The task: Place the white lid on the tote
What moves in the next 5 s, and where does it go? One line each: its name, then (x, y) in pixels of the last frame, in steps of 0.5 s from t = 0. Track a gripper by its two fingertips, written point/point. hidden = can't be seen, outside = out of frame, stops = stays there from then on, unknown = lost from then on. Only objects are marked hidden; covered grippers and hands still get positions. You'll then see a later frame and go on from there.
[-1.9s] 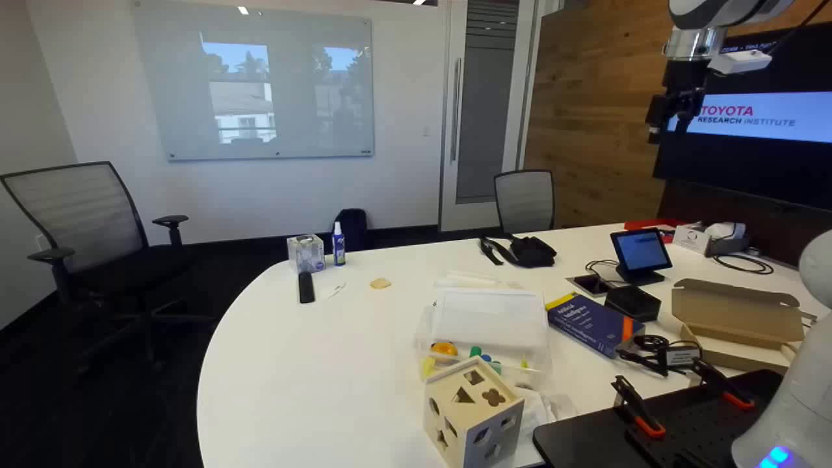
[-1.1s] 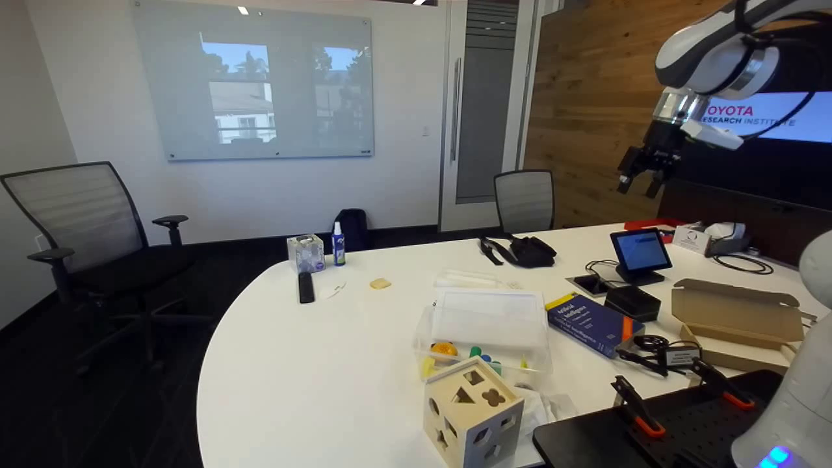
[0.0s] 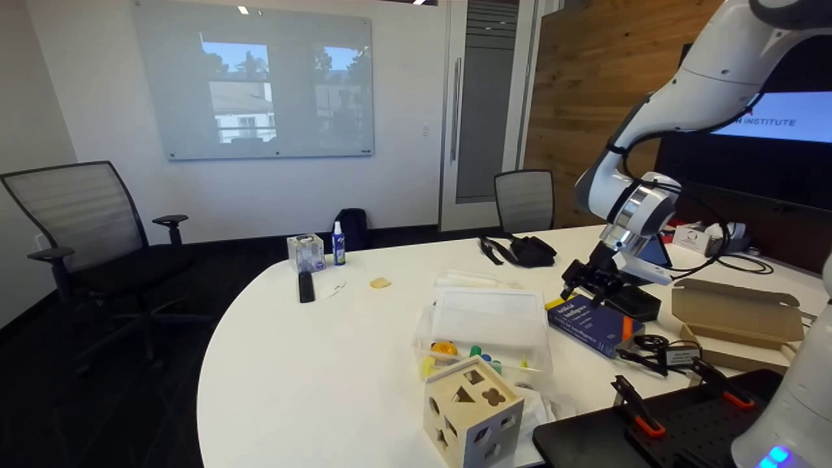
white plastic lid: (489, 317) (489, 317) (489, 317) (489, 317) (489, 317) (488, 309) (488, 300) (493, 279) (493, 254) (486, 258) (484, 284)
gripper: (593, 307)/(566, 300) (575, 319)/(549, 313) (566, 325)/(540, 319) (555, 332)/(530, 324) (550, 334)/(528, 326) (541, 332)/(530, 328) (532, 309)/(528, 307) (531, 276)/(529, 274) (534, 242)/(533, 241) (532, 245)/(532, 243) (529, 273)/(528, 271)

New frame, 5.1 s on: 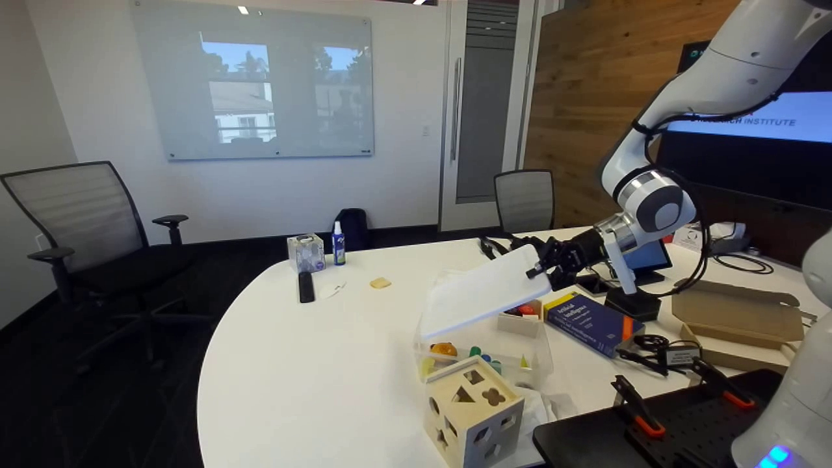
white plastic lid: (484, 292) (482, 300) (482, 291) (481, 287) (478, 294) (475, 301) (475, 309) (479, 318) (483, 318) (483, 312) (485, 311)
gripper: (530, 281)/(529, 279) (529, 296)/(528, 294) (528, 281)/(527, 279) (519, 271)/(518, 269) (513, 281)/(512, 279) (516, 291)/(515, 289) (521, 307)/(520, 305) (532, 317)/(531, 316) stops

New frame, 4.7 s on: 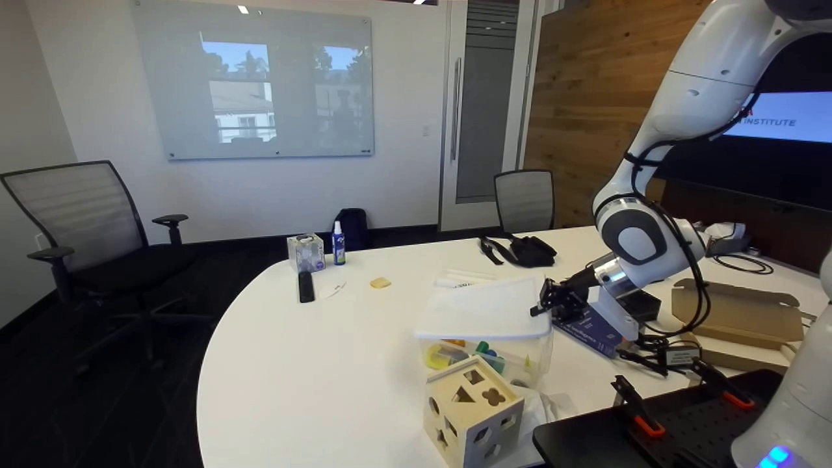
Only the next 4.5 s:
white plastic lid: (484, 309) (486, 313) (486, 325) (486, 331) stops
gripper: (535, 318)/(534, 316) (537, 323)/(536, 322) (564, 345)/(546, 336) (580, 348)/(549, 336) (556, 341)/(529, 333) (545, 336)/(521, 333) (552, 345)/(527, 345) stops

